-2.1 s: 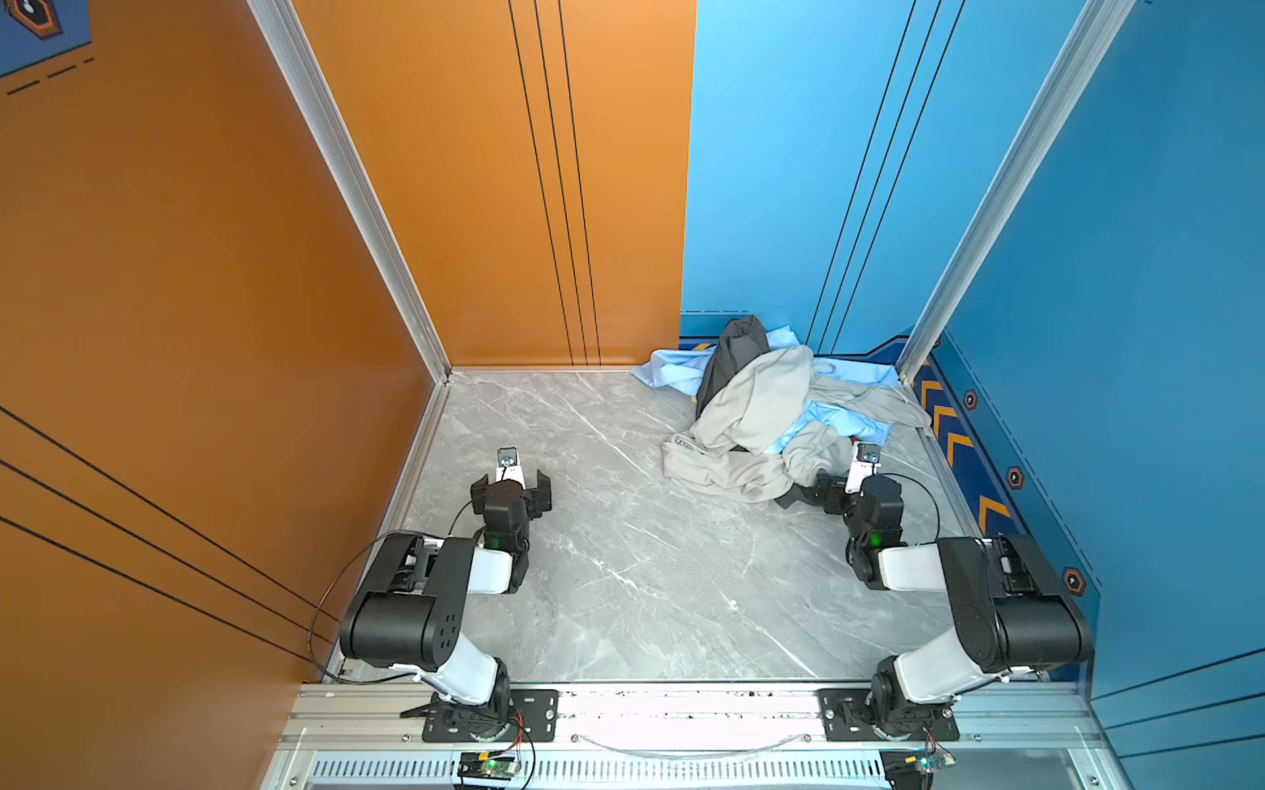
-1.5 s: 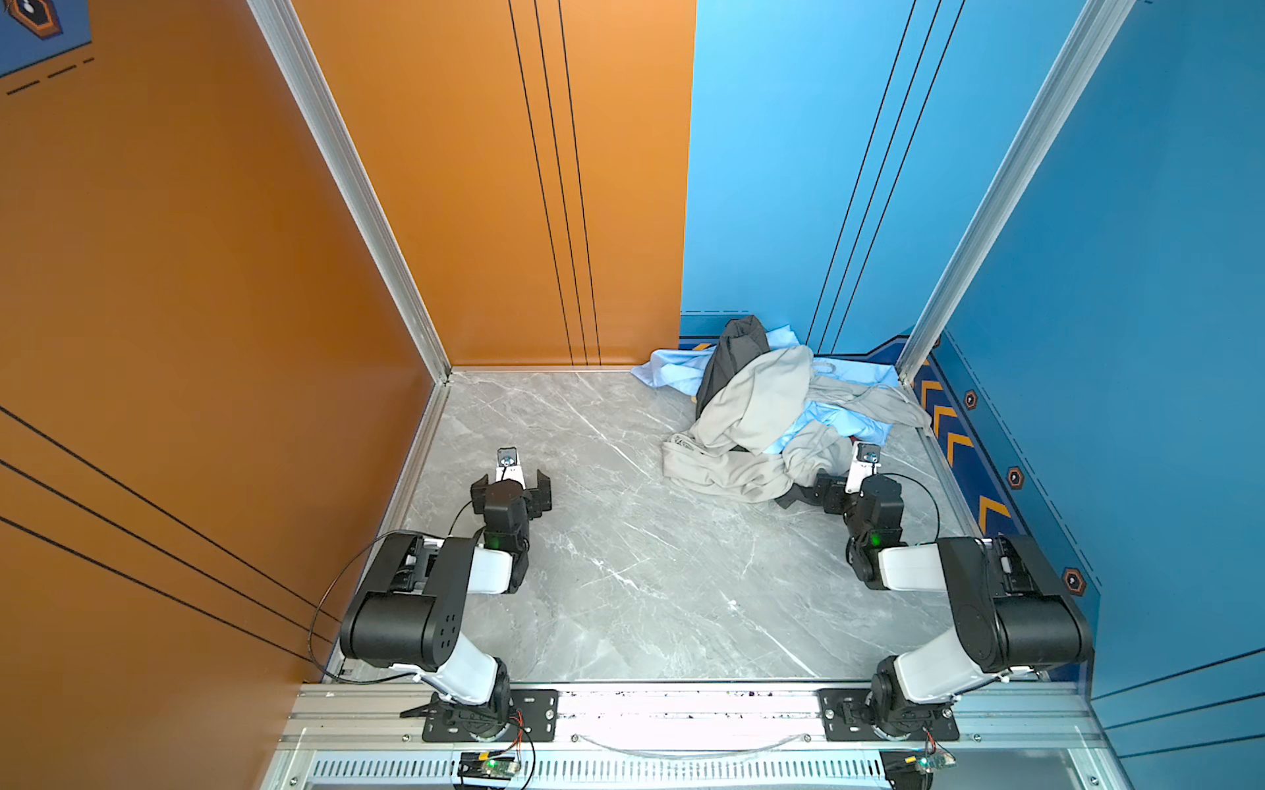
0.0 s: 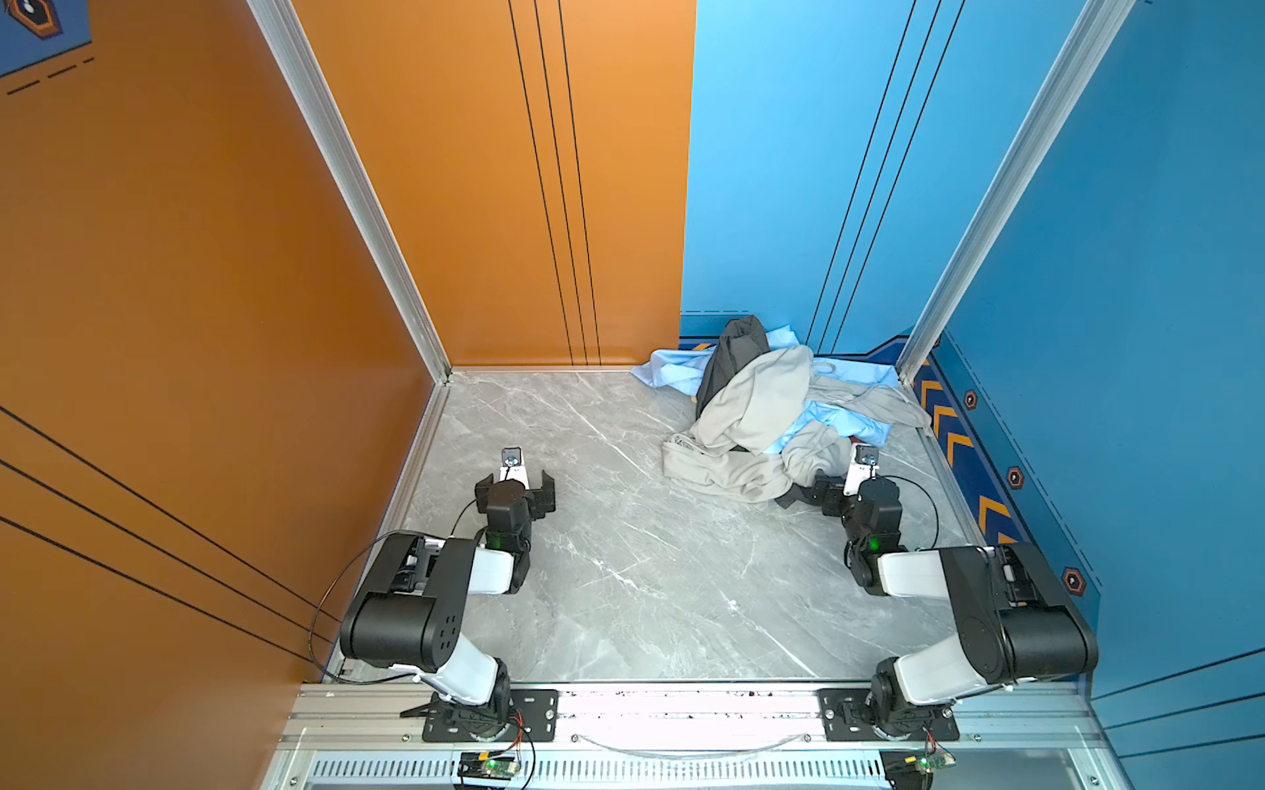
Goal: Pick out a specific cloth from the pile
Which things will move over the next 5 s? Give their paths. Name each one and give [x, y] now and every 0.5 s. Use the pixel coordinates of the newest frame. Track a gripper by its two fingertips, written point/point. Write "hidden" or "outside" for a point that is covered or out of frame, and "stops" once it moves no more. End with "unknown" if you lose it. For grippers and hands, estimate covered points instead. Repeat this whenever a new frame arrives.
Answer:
robot's left gripper: [494, 477]/[542, 474] [501, 446]/[552, 446] [533, 430]/[583, 434] [597, 444]/[643, 461] [628, 464]/[671, 487] [637, 469]/[679, 495] [645, 470]/[686, 496] [648, 470]/[688, 496] [655, 471]/[693, 499] [667, 472]/[702, 504] [668, 471]/[703, 503]
robot's right gripper: [818, 469]/[868, 474] [834, 461]/[887, 470] [851, 412]/[906, 427] [845, 423]/[891, 444] [867, 442]/[905, 471] [873, 460]/[888, 480] [868, 448]/[878, 462] [866, 440]/[875, 450] [862, 443]/[870, 453] [855, 444]/[864, 453] [849, 438]/[861, 449]

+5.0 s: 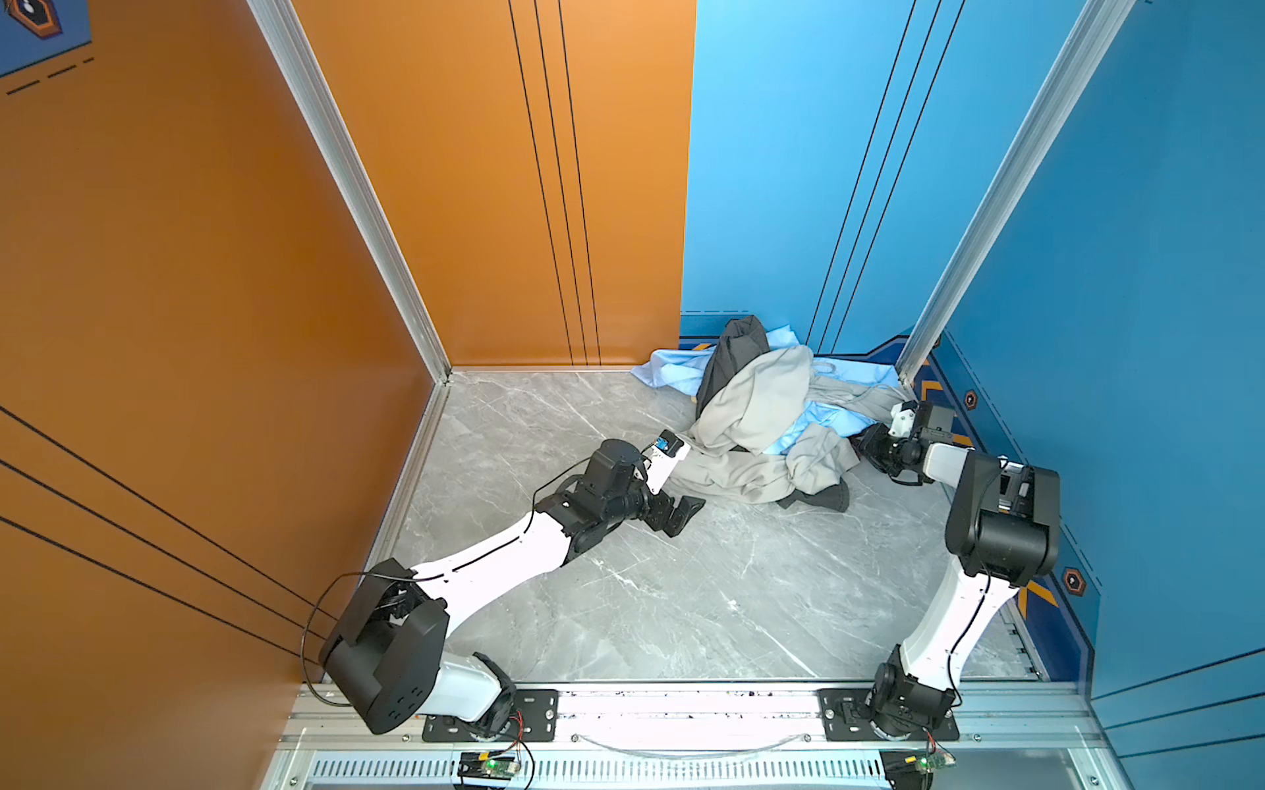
red cloth: [854, 442] hidden hidden hidden [864, 431] [870, 410] [870, 378] [854, 363] [859, 355] [823, 375] [796, 387]
robot's left gripper: [668, 471]/[703, 503] [668, 470]/[703, 503] [668, 470]/[703, 503] [668, 470]/[703, 502] [667, 468]/[702, 500] [666, 465]/[702, 497] [664, 462]/[701, 495] [663, 462]/[700, 494] [682, 438]/[722, 469] [729, 390]/[773, 422] [763, 377]/[807, 407]
robot's right gripper: [849, 438]/[861, 449] [846, 440]/[860, 453] [840, 437]/[855, 449] [847, 444]/[848, 444] [865, 424]/[866, 425] [881, 391]/[882, 392] [897, 329]/[898, 330] [903, 253]/[904, 254] [875, 243]/[876, 244] [828, 282]/[830, 283] [760, 301]/[761, 301]

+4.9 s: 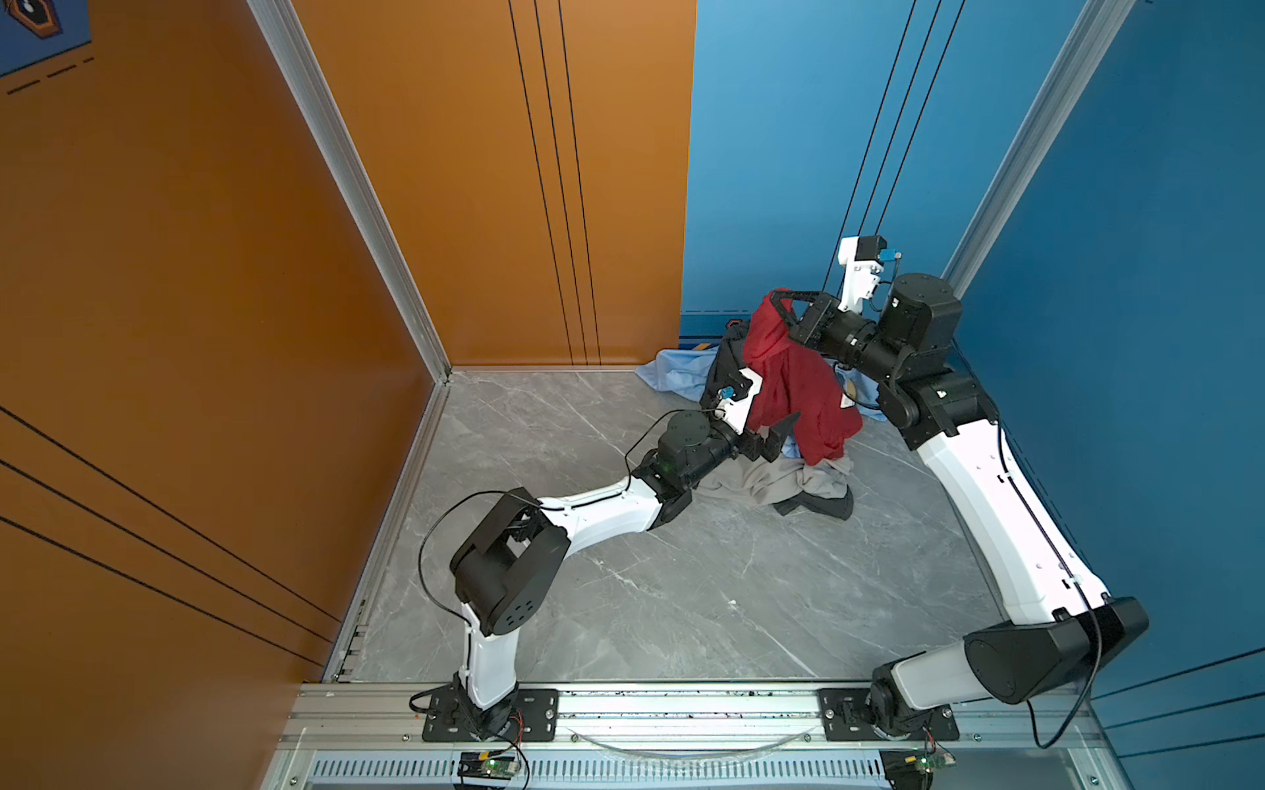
red cloth: [798, 385] [789, 393] [785, 391] [777, 393] [695, 390] [589, 381] [511, 397] [502, 438] [470, 438] [486, 471] [486, 468]
robot's left gripper: [755, 381]/[799, 413] [780, 392]/[783, 393] [772, 394]/[774, 395] [767, 373]/[769, 374] [684, 318]/[686, 319] [575, 313]/[577, 314] [486, 343]/[488, 343] [472, 389]/[474, 389] [449, 389]/[452, 389] [489, 456]/[491, 456] [489, 467]/[491, 466]
robot's right gripper: [774, 296]/[775, 296] [768, 309]/[769, 310] [805, 315]/[806, 316] [803, 338]/[806, 339] [751, 356]/[779, 360] [733, 364]/[768, 365] [720, 385]/[757, 381] [695, 438]/[731, 424] [678, 452]/[712, 428] [683, 467]/[718, 443] [693, 462]/[729, 440]

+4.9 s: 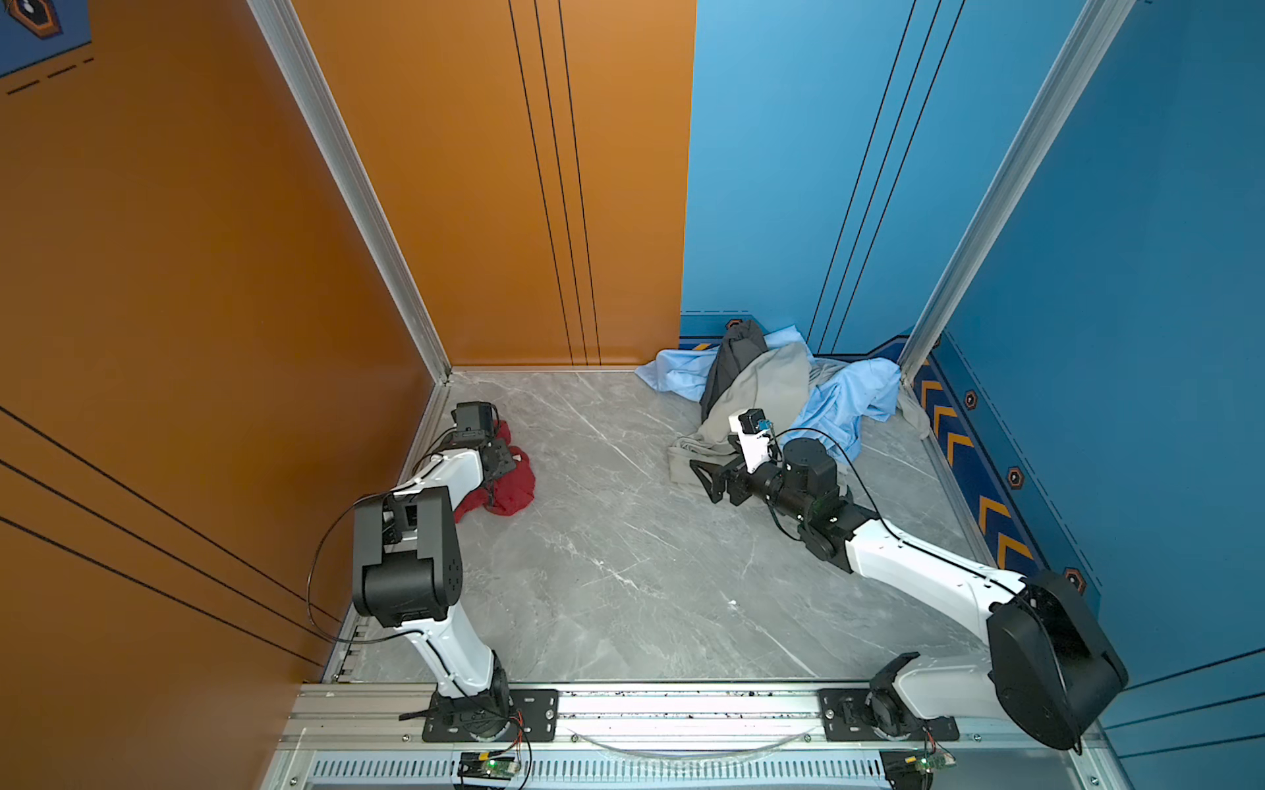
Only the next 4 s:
robot's left gripper: [489, 466]/[491, 466] [488, 466]/[494, 464] [475, 463]/[504, 453] [467, 435]/[505, 422] [465, 430]/[514, 417] [480, 453]/[528, 444] [487, 474]/[533, 468] stops
robot's right gripper: [692, 463]/[728, 440] [695, 463]/[731, 442] [693, 460]/[729, 439] [692, 454]/[729, 433] [713, 448]/[756, 426] [806, 464]/[857, 464] [832, 467]/[884, 475] [822, 474]/[871, 480] [822, 465]/[871, 471]

